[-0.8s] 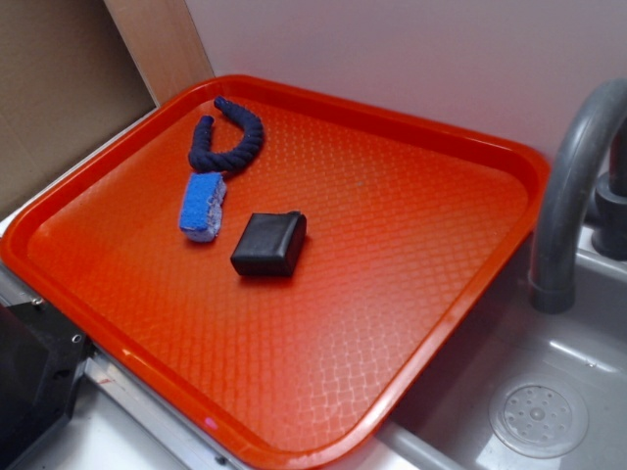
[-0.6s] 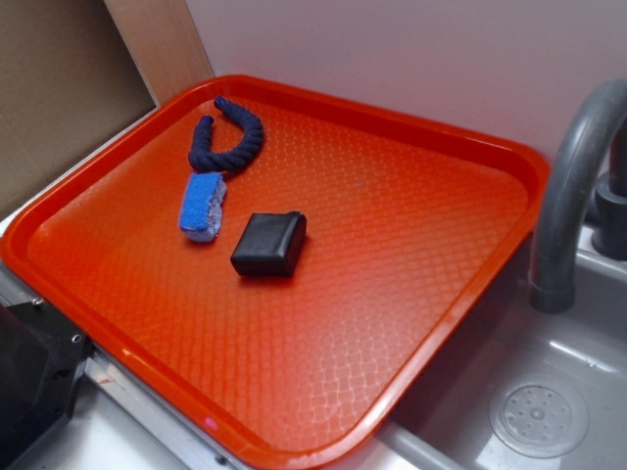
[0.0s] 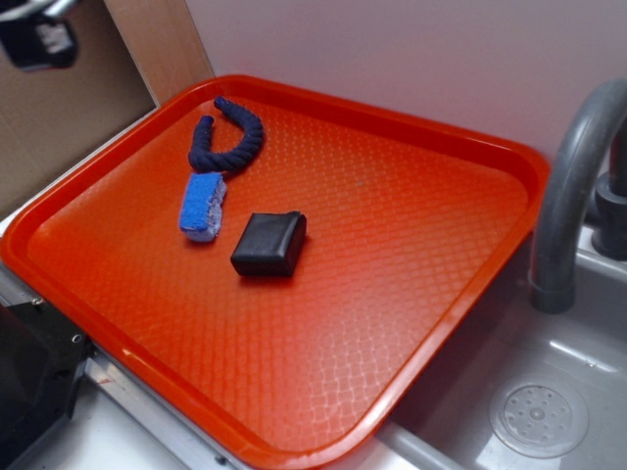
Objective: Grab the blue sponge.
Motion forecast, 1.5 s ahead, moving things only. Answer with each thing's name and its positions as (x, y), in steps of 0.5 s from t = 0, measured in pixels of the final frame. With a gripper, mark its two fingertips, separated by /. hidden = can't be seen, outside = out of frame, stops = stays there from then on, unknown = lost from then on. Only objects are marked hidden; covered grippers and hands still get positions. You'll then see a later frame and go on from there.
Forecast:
blue sponge: (203, 207) (203, 207) (203, 207) (224, 201)
robot's right gripper: outside/(50, 60) (95, 134)/(167, 117) (158, 191)/(227, 183) (191, 213)/(253, 207)

